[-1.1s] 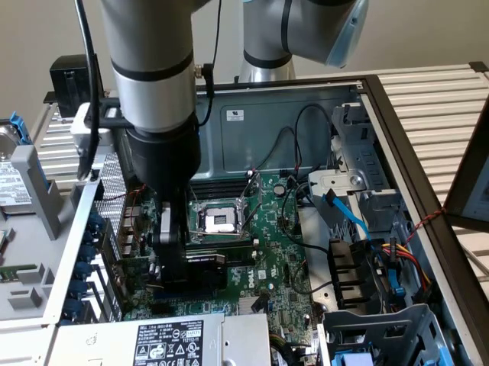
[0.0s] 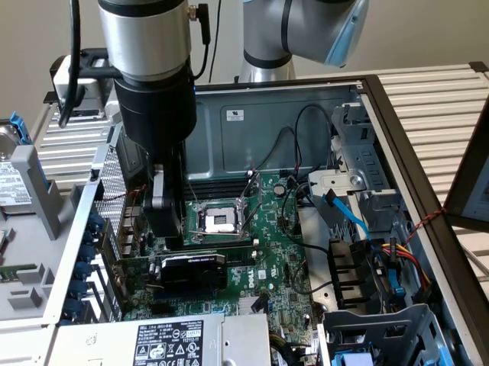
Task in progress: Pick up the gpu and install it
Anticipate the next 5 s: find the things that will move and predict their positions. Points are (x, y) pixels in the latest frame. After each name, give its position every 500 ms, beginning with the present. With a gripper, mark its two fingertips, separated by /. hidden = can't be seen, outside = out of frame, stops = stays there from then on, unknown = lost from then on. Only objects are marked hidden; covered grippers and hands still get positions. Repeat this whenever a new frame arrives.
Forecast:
black robot gripper: (174, 246)/(176, 214) (174, 246)/(176, 214) (174, 245)/(176, 217) (174, 242)/(176, 222) (175, 237)/(176, 228) (174, 235)/(174, 232) (170, 237)/(171, 234) (168, 242)/(169, 239) (168, 248)/(169, 245) (169, 252)/(170, 249) (168, 256)/(169, 253)

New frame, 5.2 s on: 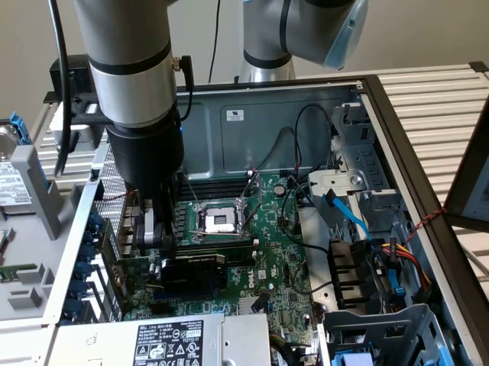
black robot gripper: (168, 258)/(169, 255) (168, 259)/(169, 256) (169, 260)/(170, 257) (169, 260)/(170, 257) (169, 261)/(170, 258) (169, 261)/(169, 257) (168, 258)/(169, 255) (167, 255)/(168, 252) (167, 253)/(167, 250) (166, 250)/(167, 247) (170, 245)/(170, 242)

